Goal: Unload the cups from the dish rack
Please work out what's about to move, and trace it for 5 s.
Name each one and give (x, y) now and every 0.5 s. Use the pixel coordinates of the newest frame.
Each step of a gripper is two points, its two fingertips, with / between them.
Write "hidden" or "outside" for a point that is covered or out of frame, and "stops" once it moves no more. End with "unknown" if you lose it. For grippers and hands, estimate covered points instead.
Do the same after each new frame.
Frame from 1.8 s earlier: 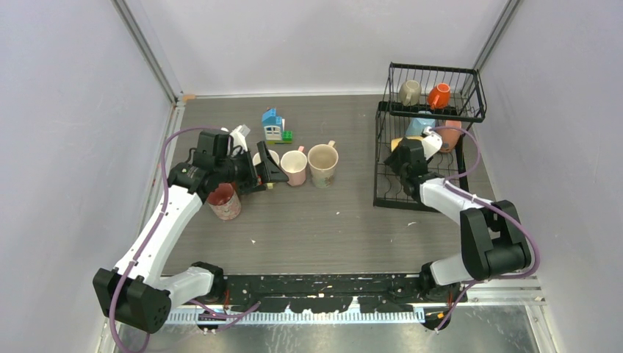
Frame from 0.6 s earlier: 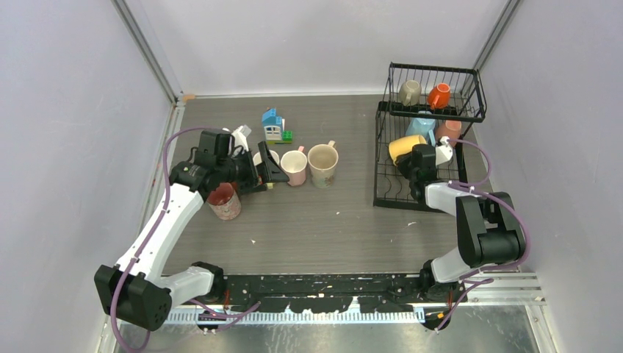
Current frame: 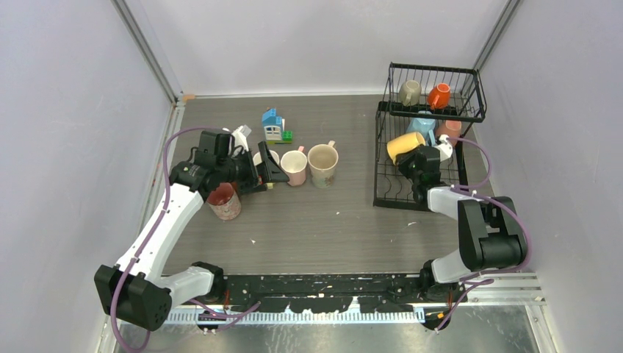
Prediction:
yellow mug: (405, 146) (405, 145) (405, 148) (411, 155) (407, 163) (389, 167) (369, 164) (355, 158) (352, 152) (348, 154) (331, 170)
robot's left gripper: (267, 188)/(288, 178) (267, 188)/(288, 178) (270, 187)/(290, 177) (275, 188)/(293, 176) (296, 188)/(312, 175) (324, 182)/(338, 166) (335, 169)/(341, 149) (341, 156)/(341, 142) (343, 143)/(342, 140) (343, 146)/(342, 145) (327, 156)/(328, 155)
robot's right gripper: (398, 156)/(401, 158) (398, 153)/(401, 156) (399, 159)/(402, 162) (406, 163)/(409, 166) (403, 173)/(405, 176) (382, 182)/(385, 185) (367, 176)/(369, 179) (354, 171)/(355, 174) (348, 164)/(349, 166) (347, 158)/(354, 170) (373, 159)/(387, 173)

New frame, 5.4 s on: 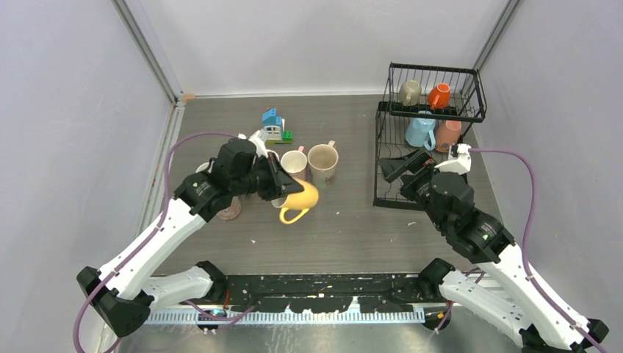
yellow mug: (297, 198) (265, 216) (255, 209) stops
robot's left gripper: (300, 188)/(302, 187) (270, 211)/(272, 211) (266, 204)/(267, 204) (267, 196)/(269, 196) (264, 200)/(266, 200) (262, 202)/(265, 202) (257, 198)/(268, 198) (249, 188)/(279, 187) (256, 186)/(285, 185) (261, 188)/(289, 187) (261, 187)/(290, 186)
robot's right gripper: (380, 160)/(401, 175) (372, 162)/(397, 176) (383, 157)/(405, 174) (381, 159)/(403, 175) (380, 161)/(402, 176) (380, 161)/(401, 177) (383, 160)/(405, 176) (398, 152)/(420, 170) (417, 117)/(441, 137) (418, 85)/(446, 103) (407, 80)/(432, 91)

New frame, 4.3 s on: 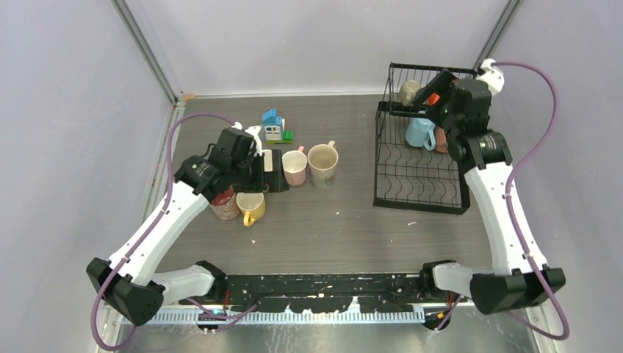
small grey-beige cup: (410, 93) (410, 93) (410, 93) (410, 93) (410, 93) (410, 93) (410, 93) (410, 93) (418, 84) (390, 96) (355, 111)
robot's left gripper: (259, 187)/(288, 186) (261, 188)/(290, 187) (261, 187)/(290, 186) (262, 186)/(290, 185) (263, 187)/(291, 186) (265, 188)/(293, 186) (265, 188)/(293, 186) (267, 188)/(294, 186) (270, 187)/(297, 184) (274, 179)/(300, 176) (283, 158)/(307, 155)
robot's right gripper: (420, 93)/(447, 112) (409, 81)/(436, 94) (406, 80)/(430, 88) (402, 86)/(426, 92) (400, 87)/(423, 93) (401, 89)/(423, 93) (400, 90)/(422, 94) (401, 90)/(421, 95) (412, 78)/(432, 85) (411, 75)/(431, 84) (364, 92)/(380, 102)

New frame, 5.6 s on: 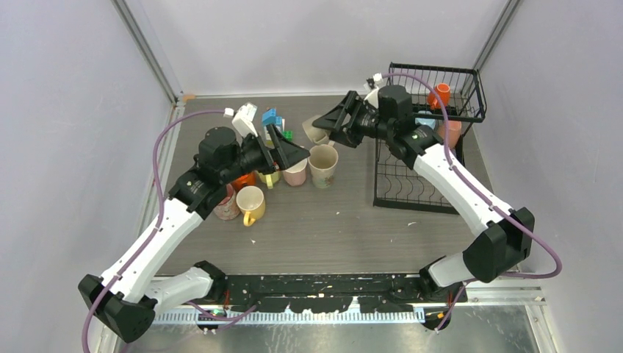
small grey-beige cup: (316, 129) (311, 130) (307, 132) (307, 133) (307, 133) (304, 141) (287, 152) (264, 176) (254, 192) (249, 196) (249, 196)
robot's left gripper: (290, 156)/(308, 151) (297, 148)/(304, 143) (301, 140)/(307, 136) (305, 135)/(308, 133) (308, 133)/(308, 132) (305, 140)/(306, 139) (290, 149)/(291, 149) (269, 172)/(270, 172) (260, 185)/(261, 184) (254, 189)/(256, 189) (255, 192)/(256, 191)
robot's right gripper: (315, 124)/(326, 135) (309, 123)/(316, 135) (308, 128)/(314, 140) (307, 128)/(312, 141) (306, 126)/(310, 141) (310, 125)/(317, 144) (328, 133)/(345, 148) (340, 143)/(361, 155) (340, 151)/(362, 162) stops

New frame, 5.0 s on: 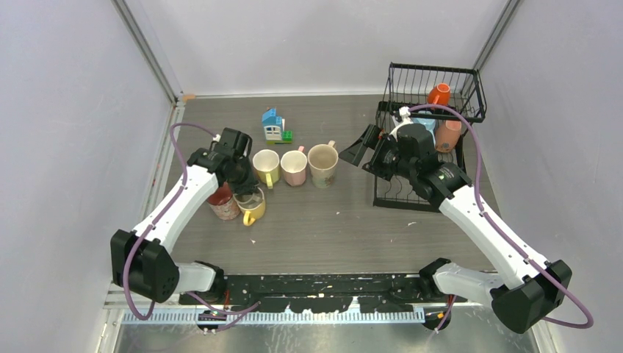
robot's left gripper: (255, 191)/(256, 191) (253, 193)/(258, 191) (252, 193)/(260, 191) (247, 188)/(263, 182) (246, 181)/(273, 174) (255, 182)/(280, 176) (260, 183)/(284, 179) stops
robot's right gripper: (341, 155)/(363, 166) (341, 156)/(363, 167) (341, 156)/(363, 167) (342, 156)/(365, 167) (348, 146)/(372, 158) (366, 107)/(392, 122) (407, 66)/(433, 85) (430, 66)/(456, 82) (431, 80)/(456, 91) (430, 90)/(450, 98) (428, 92)/(450, 98)

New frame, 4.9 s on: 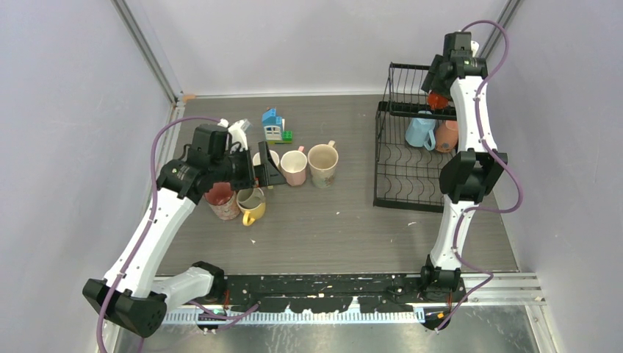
small orange cup: (438, 97) (438, 97) (439, 91) (439, 84) (437, 79) (395, 92) (337, 121) (306, 140) (297, 143) (291, 146) (289, 146)
robot's left gripper: (261, 183)/(285, 180) (261, 184)/(286, 180) (262, 185)/(286, 181) (262, 186)/(286, 181) (264, 184)/(288, 179) (267, 176)/(289, 170) (269, 159)/(290, 155) (275, 157)/(293, 152) (284, 152)/(293, 148) (288, 149)/(293, 146) (290, 146)/(292, 145)
robot's right gripper: (428, 92)/(450, 99) (430, 92)/(449, 98) (431, 87)/(450, 93) (433, 78)/(452, 86) (430, 70)/(449, 79) (387, 80)/(404, 90) (325, 117)/(342, 124) (300, 133)/(312, 143) (288, 136)/(298, 147) (286, 138)/(295, 150) (283, 138)/(291, 151)

